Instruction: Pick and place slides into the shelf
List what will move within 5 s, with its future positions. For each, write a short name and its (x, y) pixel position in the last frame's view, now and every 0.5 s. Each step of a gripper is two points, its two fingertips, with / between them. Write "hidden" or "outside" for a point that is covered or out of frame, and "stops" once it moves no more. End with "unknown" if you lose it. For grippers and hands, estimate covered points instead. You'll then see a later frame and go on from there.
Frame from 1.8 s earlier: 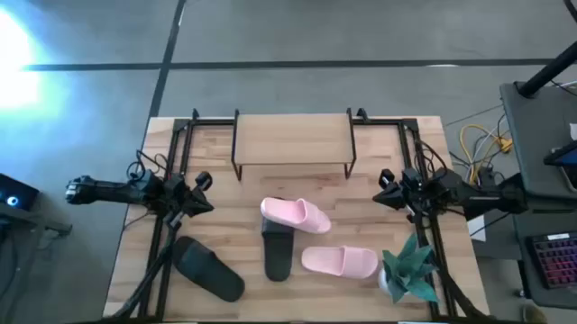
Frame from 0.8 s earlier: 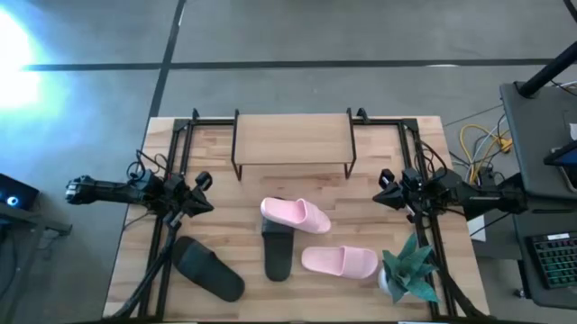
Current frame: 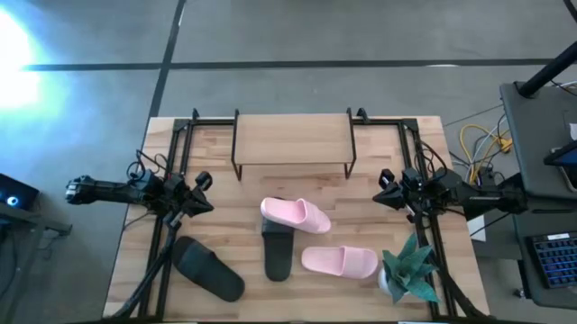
robot's right gripper: (373, 199)/(373, 199) (373, 199)/(373, 199) (372, 194)/(372, 194) (374, 184)/(374, 184) (371, 172)/(371, 172) (341, 170)/(341, 170) (336, 197)/(336, 197) (316, 207)/(324, 202) (301, 216)/(314, 208) (304, 213)/(315, 207) (317, 212)/(320, 210)

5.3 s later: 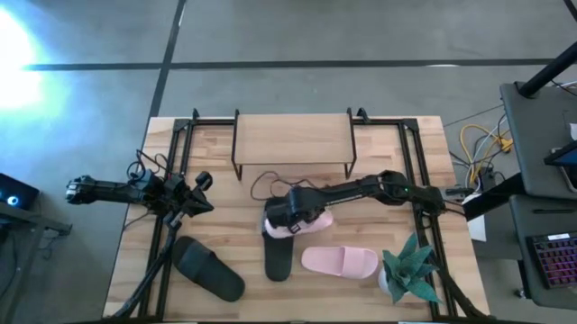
pink slide: (298, 221) (288, 212) (284, 176) (281, 141) (291, 132) (290, 133) (289, 134) (288, 134) (281, 137) (270, 140) (270, 140)
robot's right gripper: (313, 210)/(314, 209) (295, 189)/(295, 189) (285, 148)/(285, 148) (280, 119)/(280, 119) (288, 112)/(288, 111) (283, 115)/(283, 115) (285, 116)/(285, 113) (284, 121)/(284, 113) (282, 124)/(282, 116) (285, 120)/(287, 112) (268, 143)/(269, 143)

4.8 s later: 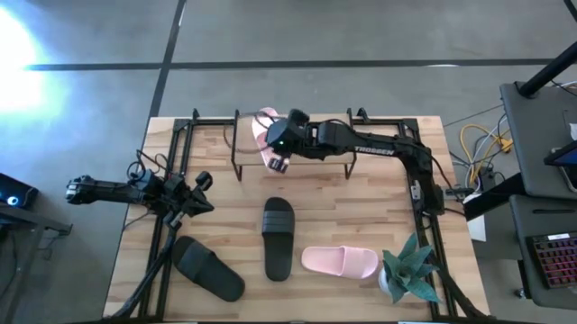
pink slide: (270, 140) (270, 140) (272, 138) (277, 134) (277, 134) (277, 134) (278, 135) (282, 136) stops
robot's right gripper: (273, 141)/(276, 136) (267, 144)/(268, 144) (274, 136)/(274, 135) (286, 128)/(286, 127) (246, 147)/(247, 146) (261, 123)/(261, 123) (277, 116)/(277, 116) (277, 119)/(277, 119) (285, 128)/(285, 128) (306, 153)/(306, 152) (304, 159)/(304, 158)

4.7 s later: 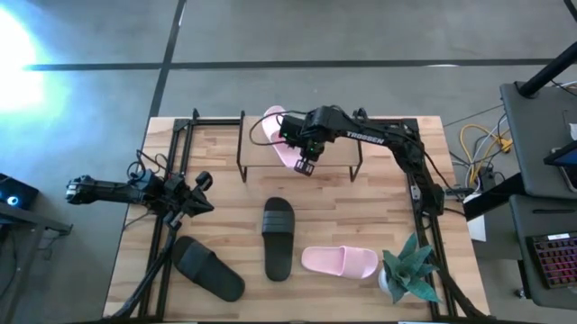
pink slide: (284, 137) (284, 137) (283, 137) (283, 138) (284, 138) (293, 134) (298, 131) (298, 131) (297, 131) (294, 131) (290, 131)
wooden shelf with black frame: (299, 143) (299, 143) (299, 143) (299, 143) (301, 142) (308, 139) (311, 139) (311, 139) (310, 139) (306, 139) (302, 140)
robot's right gripper: (309, 155)/(309, 155) (298, 159)/(298, 158) (285, 147)/(285, 146) (258, 138)/(258, 138) (263, 129)/(263, 129) (278, 121)/(278, 120) (279, 113)/(279, 112) (318, 127)/(318, 127) (319, 153)/(319, 153) (306, 158)/(306, 158) (297, 156)/(297, 156)

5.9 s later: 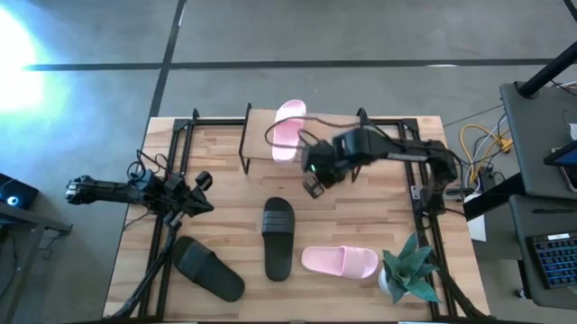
pink slide: (340, 261) (340, 261) (340, 261) (340, 261) (342, 261) (326, 250) (316, 208) (318, 149) (325, 127) (320, 130) (317, 131)
robot's right gripper: (323, 181)/(326, 179) (337, 236)/(347, 231) (338, 257)/(348, 252) (342, 261)/(351, 256) (349, 257)/(354, 254) (339, 242)/(340, 242) (303, 199)/(303, 198) (314, 127)/(314, 127) (325, 111)/(325, 111) (317, 111)/(317, 111) (314, 113)/(314, 113)

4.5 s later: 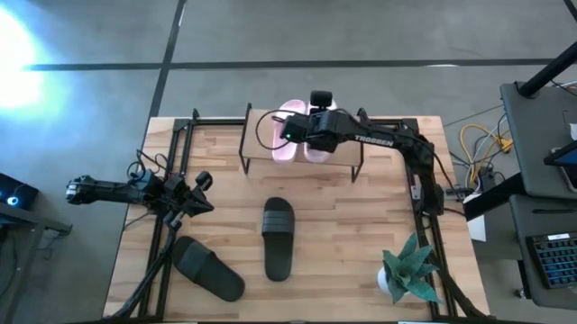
robot's right gripper: (317, 111)/(317, 111) (314, 113)/(314, 113) (314, 122)/(314, 122) (313, 128)/(314, 124) (317, 135)/(319, 125) (318, 137)/(320, 128) (321, 126)/(323, 118) (317, 121)/(321, 113) (320, 123)/(324, 116) (318, 133)/(321, 124) (279, 147)/(283, 142)

